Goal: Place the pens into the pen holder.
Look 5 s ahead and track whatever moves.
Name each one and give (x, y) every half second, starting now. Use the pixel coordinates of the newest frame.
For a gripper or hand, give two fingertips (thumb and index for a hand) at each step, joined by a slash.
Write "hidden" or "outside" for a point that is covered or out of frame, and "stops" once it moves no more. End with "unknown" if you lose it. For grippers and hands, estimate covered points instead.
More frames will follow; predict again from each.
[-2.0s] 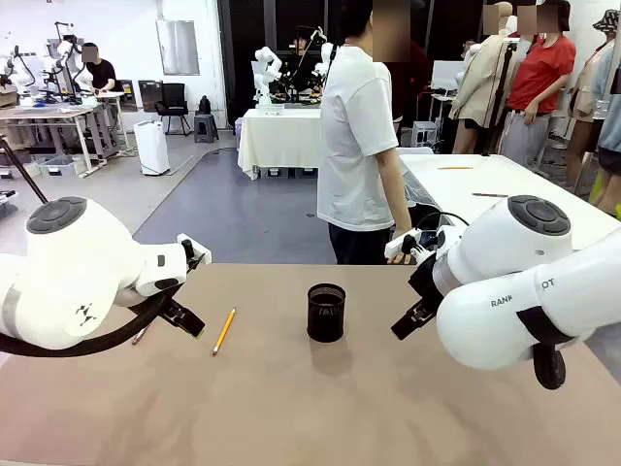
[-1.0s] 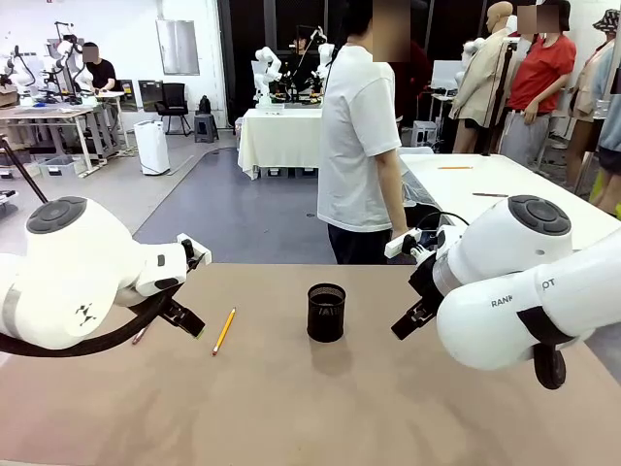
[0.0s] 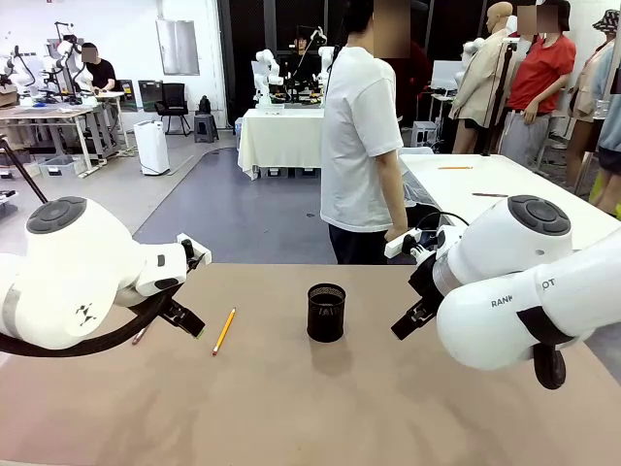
hand on the left: (407, 245)/(400, 249) (407, 245)/(401, 249) (408, 245)/(402, 249) (411, 244)/(404, 249) (414, 244)/(408, 248) (417, 244)/(411, 248) (411, 246)/(405, 250) (400, 246)/(394, 249) (409, 243)/(403, 248) (402, 244)/(396, 248) (389, 246)/(382, 251)
robot's left gripper: (197, 335)/(166, 314) (197, 335)/(166, 314) (197, 335)/(166, 314) (209, 342)/(179, 322) (201, 308)/(176, 294) (159, 262)/(139, 246) (115, 211)/(95, 197) (83, 169)/(60, 156) (81, 163)/(58, 150) stops
robot's right gripper: (426, 310)/(396, 333) (426, 310)/(396, 333) (426, 310)/(396, 333) (409, 317)/(378, 339) (406, 294)/(379, 311) (446, 250)/(425, 263) (496, 209)/(479, 218) (535, 167)/(523, 174) (541, 156)/(527, 164) (543, 161)/(531, 169) (544, 161)/(531, 169)

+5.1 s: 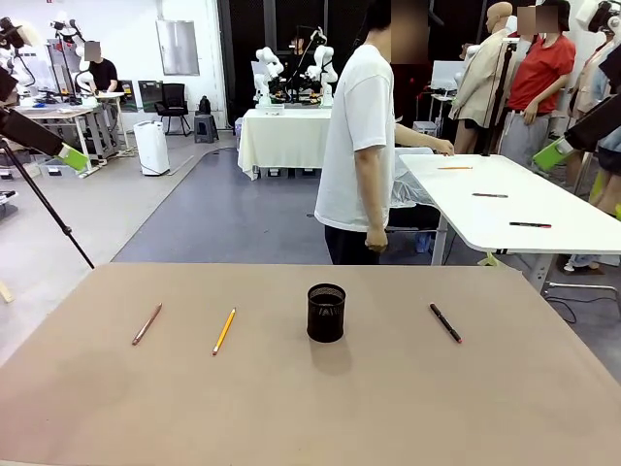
yellow pencil: (455, 168) (456, 162) (441, 157) (428, 157) (426, 165) (428, 184) (432, 176) (430, 164) (423, 157) hidden (420, 149)
copper-brown pen: (490, 195) (490, 195) (490, 195) (490, 195) (490, 195) (490, 195) (455, 178) (429, 162) (422, 157) hidden (421, 149)
black pen with red end: (531, 224) (531, 224) (531, 224) (531, 224) (531, 224) (531, 224) (531, 224) (531, 224) (531, 224) (490, 200) (422, 158)
hand on the left: (386, 247)/(379, 251) (388, 242)/(382, 246) (411, 193)/(409, 198) (423, 162)/(422, 169) (422, 168)/(421, 175) (423, 184)/(422, 190) (432, 176)/(431, 183) (460, 178)/(461, 184) (500, 200)/(504, 204) (481, 198)/(485, 200) (424, 156)/(426, 162)
hand on the right: (447, 153)/(453, 154) (446, 161)/(452, 162) (428, 159)/(432, 162) (415, 158)/(418, 163) (430, 167)/(435, 171) (472, 188)/(480, 190) (450, 172)/(456, 176) (427, 157)/(430, 162) (420, 154)/(422, 160) (419, 151)/(421, 157) (424, 146)/(427, 150)
robot's left gripper: (81, 163)/(58, 150) (147, 213)/(114, 202) (188, 260)/(152, 245) (187, 256)/(151, 241) (207, 299)/(168, 289) (228, 332)/(190, 323) (236, 328)/(200, 320) (237, 329)/(200, 321) (243, 325)/(207, 319) (240, 327)/(219, 323) (233, 325)/(229, 324)

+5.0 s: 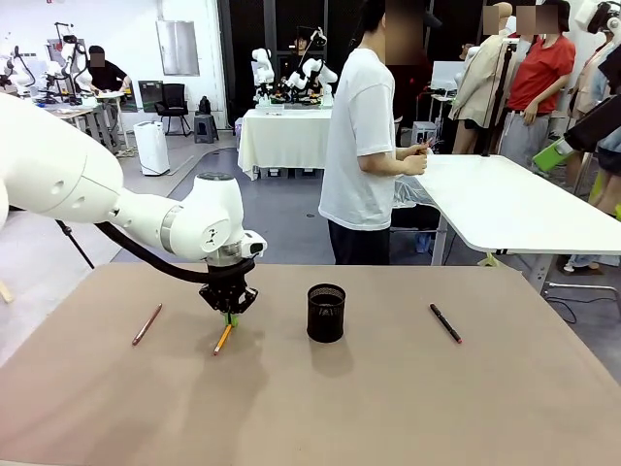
yellow pencil: (226, 332) (233, 316) (244, 289) (255, 262) (253, 248) (243, 252) (233, 244) (208, 223) (167, 201) (159, 198) (160, 199)
yellow pencil: (420, 149) hidden hidden hidden hidden hidden hidden hidden hidden (302, 244) (307, 263)
copper-brown pen: (421, 149) hidden hidden hidden (355, 177) (324, 208) (311, 260) (318, 295) (319, 302) stops
black pen with red end: (422, 158) hidden hidden hidden (371, 173) (370, 187) (386, 194) (397, 197) (374, 199) (388, 205) (394, 208)
hand on the left: (424, 156)/(426, 162) (424, 154)/(428, 159) (416, 154)/(420, 160) (401, 156)/(405, 163) (356, 168)/(358, 174) (314, 193)/(315, 199) (300, 228)/(301, 235) (308, 242)/(312, 250) (348, 206)/(352, 211) (313, 213)/(310, 220) (293, 228)/(285, 236)
hand on the right: (424, 146)/(427, 150) (415, 148)/(419, 153) (405, 150)/(409, 156) (393, 156)/(396, 162) (372, 171)/(369, 181) (368, 183)/(363, 194) (386, 188)/(381, 197) (397, 191)/(392, 200) (371, 194)/(367, 204) (383, 198)/(381, 209) (390, 200)/(387, 211)
robot's left gripper: (233, 325)/(229, 324) (234, 327)/(231, 327) (250, 299)/(247, 300) (263, 247)/(262, 248) (257, 235)/(256, 234) (248, 240)/(247, 239) (248, 240)/(248, 239) (212, 212)/(212, 210) (164, 189)/(164, 187) stops

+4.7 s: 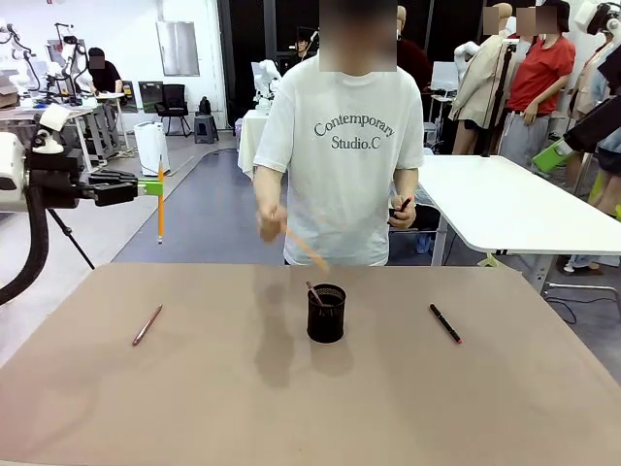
yellow pencil: (160, 199) (160, 199) (160, 199) (160, 199) (160, 199) (160, 199) (160, 199) (160, 199) (171, 197) (222, 203) (299, 233)
yellow pencil: (302, 244) (311, 275) (316, 294) stops
black pen with red end: (402, 209) (388, 207) (372, 208) (352, 223) (331, 268) (321, 296) (320, 305) stops
hand on the left: (284, 224)/(277, 233) (298, 230)/(291, 238) (322, 226)/(318, 234) (350, 217)/(351, 226) (328, 250)/(330, 262) (319, 260)/(317, 270) (311, 257)/(306, 262) (300, 256)/(294, 260) outside outside outside
hand on the right: (396, 200)/(395, 212) (386, 200)/(382, 210) (373, 204)/(368, 213) (366, 218)/(362, 226) (392, 248)/(399, 254) (400, 260)/(407, 266) (398, 260)/(401, 266) (397, 259)/(401, 265) outside outside outside
robot's left gripper: (161, 188)/(161, 186) (161, 188)/(161, 186) (161, 188)/(161, 186) (161, 188)/(161, 186) (161, 188)/(161, 186) (161, 188)/(161, 186) (161, 188)/(161, 186) (161, 188)/(161, 186) (162, 187)/(162, 186) (232, 185)/(232, 183) (308, 229)/(307, 227)

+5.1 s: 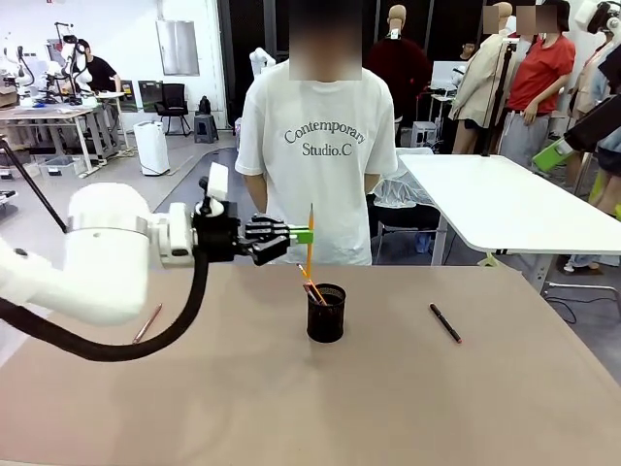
yellow pencil: (310, 243) (316, 247) (317, 248) (324, 255) (330, 262) (335, 269) (332, 277) (320, 300) (317, 306) stops
robot's left gripper: (313, 236)/(313, 234) (319, 239)/(318, 237) (321, 240)/(320, 238) (322, 245)/(321, 243) (330, 251)/(329, 250) (336, 263)/(335, 261) (334, 268)/(333, 266) (335, 272)/(328, 260) (334, 274)/(322, 252) (334, 275)/(322, 253) (325, 268)/(315, 246)

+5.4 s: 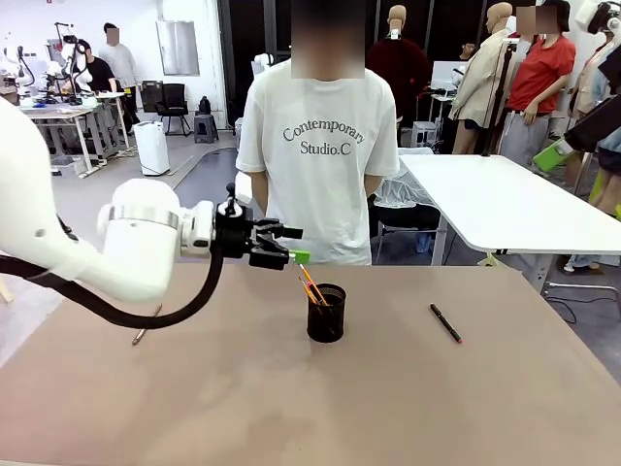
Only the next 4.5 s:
robot's left gripper: (309, 257)/(302, 234) (281, 241)/(276, 215) (266, 238)/(259, 213) (259, 251)/(253, 228) (207, 265)/(200, 245) (187, 255)/(176, 235) (146, 271)/(129, 247) (149, 273)/(132, 250) (147, 280)/(123, 259) (151, 293)/(120, 278)

